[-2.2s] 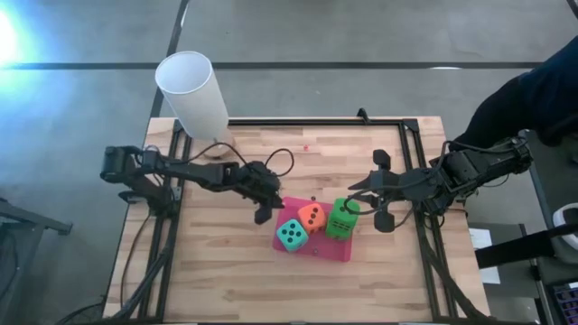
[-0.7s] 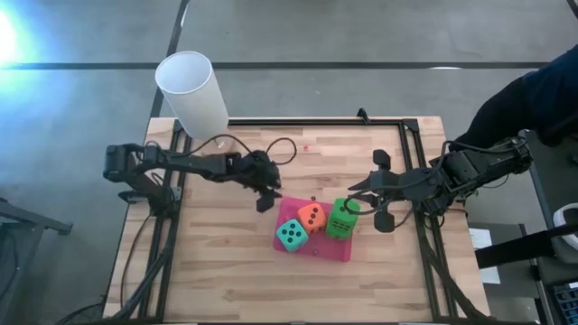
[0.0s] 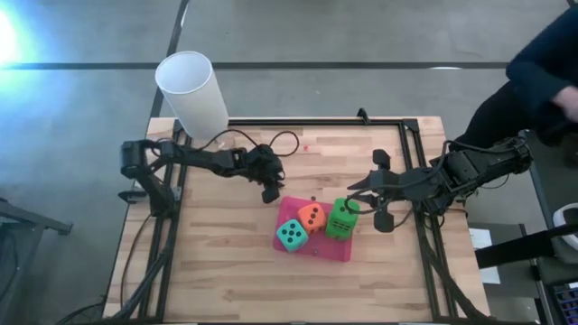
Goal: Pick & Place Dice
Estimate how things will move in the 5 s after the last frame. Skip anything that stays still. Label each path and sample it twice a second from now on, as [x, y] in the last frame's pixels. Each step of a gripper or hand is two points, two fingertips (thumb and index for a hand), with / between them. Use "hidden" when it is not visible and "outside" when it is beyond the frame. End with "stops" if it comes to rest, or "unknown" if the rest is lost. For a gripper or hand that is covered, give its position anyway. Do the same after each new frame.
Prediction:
pink tray: [314, 229] [316, 233] [321, 241] stops
large teal die: [292, 236] [294, 241] [302, 253] stops
large orange die: [312, 218] [312, 222] [316, 230] stops
hand on the left: [576, 107]/[576, 121] [575, 142]/[570, 162] [576, 145]/[571, 159] [575, 137]/[569, 155] [542, 127]/[546, 139] [548, 120]/[547, 132] [560, 114]/[556, 126] [570, 108]/[565, 120] [576, 105]/[571, 116] outside outside
robot's left gripper: [283, 181]/[284, 187] [288, 197]/[288, 203] [289, 211]/[288, 218] [284, 198]/[284, 204] [278, 179]/[278, 185] [276, 180]/[277, 186] [276, 179]/[278, 186] [274, 173]/[280, 182] [275, 175]/[281, 183] [275, 176]/[280, 183] [264, 172]/[268, 179]

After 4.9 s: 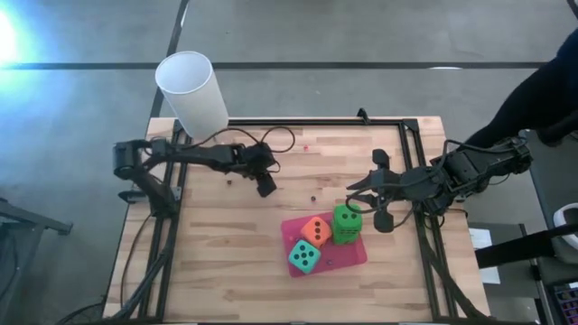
hand on the left: outside outside outside [453, 81]/[459, 91] [394, 63]/[398, 72] [305, 40]/[309, 47] [190, 22]/[195, 28] [100, 18]/[107, 23] [11, 14]/[19, 19] outside outside
robot's left gripper: [268, 173]/[272, 179] [242, 174]/[246, 182] [231, 173]/[234, 182] [228, 172]/[232, 179] [226, 178]/[233, 182] [226, 181]/[232, 184] [228, 181]/[234, 184] [230, 181]/[233, 182] [231, 180]/[233, 181] [250, 176]/[251, 177] [276, 191]/[277, 193]

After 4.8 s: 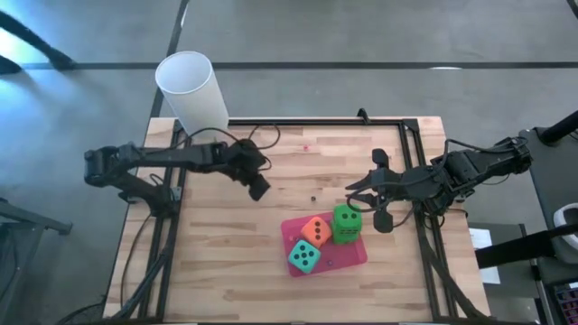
robot's left gripper: [268, 185]/[269, 186] [280, 203]/[280, 205] [289, 224]/[289, 226] [291, 226]/[291, 228] [291, 225]/[291, 230] [292, 221]/[291, 230] [287, 204]/[286, 214] [266, 188]/[266, 198] [261, 187]/[261, 196] [261, 177]/[262, 185] [260, 171]/[262, 178]
robot's right gripper: [347, 195]/[347, 190] [347, 195]/[347, 189] [347, 195]/[347, 190] [346, 195]/[346, 189] [346, 195]/[346, 189] [346, 195]/[346, 190] [344, 191]/[344, 187] [331, 184]/[331, 184] [321, 186]/[321, 186] [313, 196]/[313, 196] [311, 196]/[311, 196]

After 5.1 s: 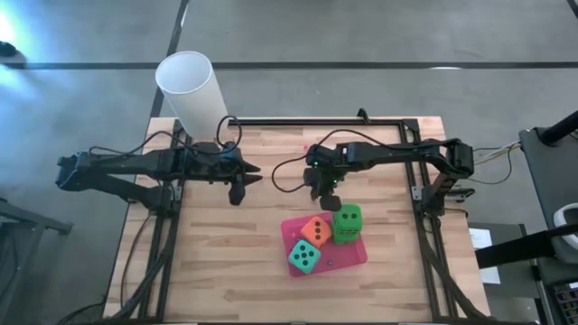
hand on the left: outside outside outside outside outside outside outside outside [484, 1]/[489, 4] [571, 6]/[576, 14] outside
robot's right gripper: [312, 197]/[312, 195] [313, 196]/[311, 188] [313, 197]/[311, 187] [310, 191]/[307, 181] [309, 191]/[307, 182] [310, 195]/[307, 186] [314, 197]/[311, 189] [312, 198]/[309, 190] [315, 201]/[312, 194] stops

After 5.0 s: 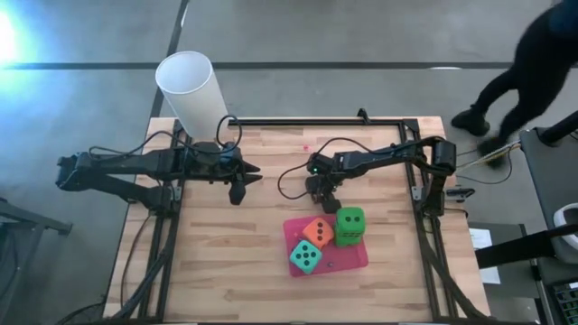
tiny dark die: [314, 200] [313, 199] [309, 195] [305, 192] [301, 216] [299, 228] [299, 230] [299, 231] [299, 236] stops
robot's right gripper: [314, 203]/[312, 197] [312, 198]/[312, 197] [305, 189]/[304, 188] [304, 193]/[304, 191] [300, 219]/[299, 217] [298, 229]/[297, 227] [298, 232]/[296, 230] [298, 232]/[294, 228] [299, 232]/[292, 224] [299, 226]/[292, 219] [299, 225]/[293, 218]

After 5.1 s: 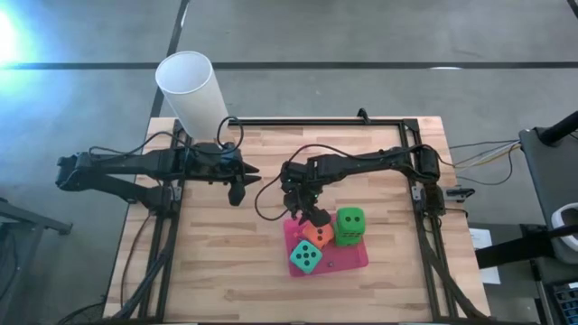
robot's right gripper: [299, 225]/[293, 218] [299, 226]/[293, 219] [299, 226]/[293, 219] [300, 226]/[293, 219] [300, 226]/[293, 219] [299, 218]/[292, 210] [298, 199]/[293, 191] [301, 180]/[297, 172] [306, 164]/[305, 157] [312, 164]/[313, 157] [331, 164]/[331, 156]

